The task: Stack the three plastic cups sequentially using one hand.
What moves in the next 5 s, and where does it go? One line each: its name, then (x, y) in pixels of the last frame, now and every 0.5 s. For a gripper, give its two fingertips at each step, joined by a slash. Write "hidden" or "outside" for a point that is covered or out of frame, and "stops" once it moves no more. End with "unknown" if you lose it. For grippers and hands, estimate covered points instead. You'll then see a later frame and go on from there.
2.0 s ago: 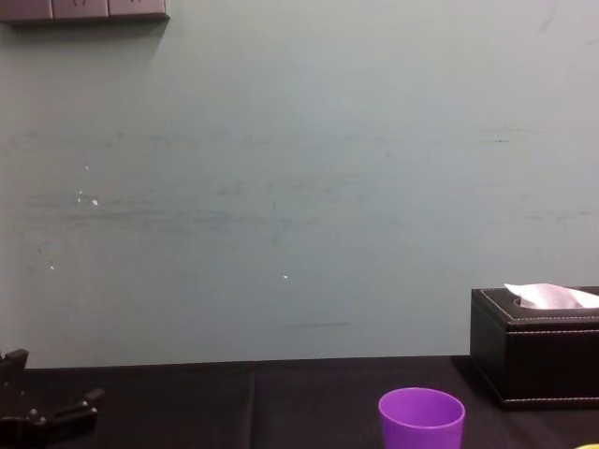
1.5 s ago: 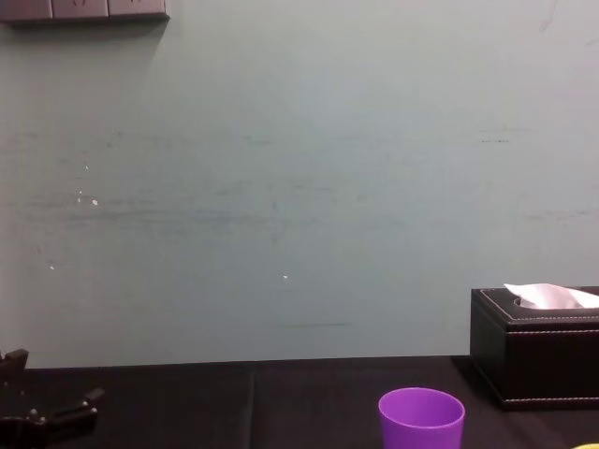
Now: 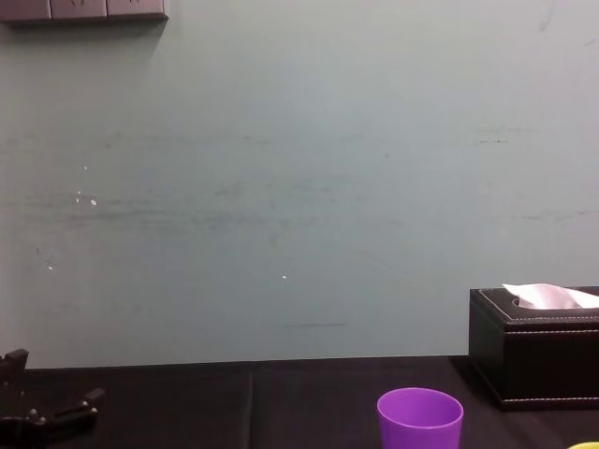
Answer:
yellow-green plastic cup: (587, 446) (584, 446) (576, 435) (561, 387) (505, 333) (443, 329) (426, 347) (430, 369) (431, 376) (421, 430) (421, 430)
right gripper: outside outside outside (527, 370)/(592, 346) (468, 323)/(529, 302) (405, 320)/(461, 299) (389, 339)/(442, 316) (394, 363)/(446, 339) (395, 370)/(447, 346) (390, 374)/(453, 339) (394, 374)/(456, 339)

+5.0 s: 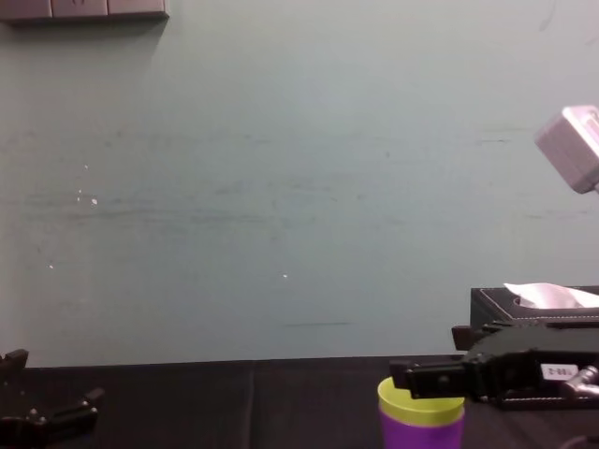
right gripper: (394, 374)/(456, 339) (462, 412)/(516, 365) (550, 440)/(583, 392) outside outside outside outside outside outside outside outside

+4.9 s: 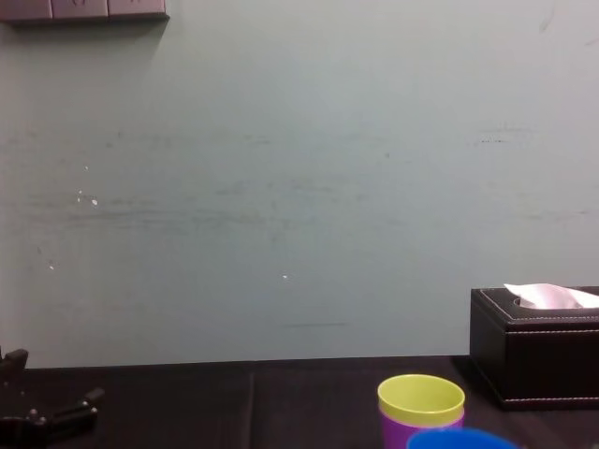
blue plastic cup: (461, 442) (468, 383) (463, 337) (443, 326) (429, 342) (423, 356) (423, 370) (422, 393) (421, 418) stops
right gripper: outside outside (438, 332)/(490, 309) (417, 321)/(466, 299) (404, 337)/(450, 314) (397, 352)/(444, 328) (396, 359)/(443, 331) (393, 357)/(443, 324) (406, 348)/(460, 313) (482, 323)/(538, 288) (528, 309)/(584, 273)

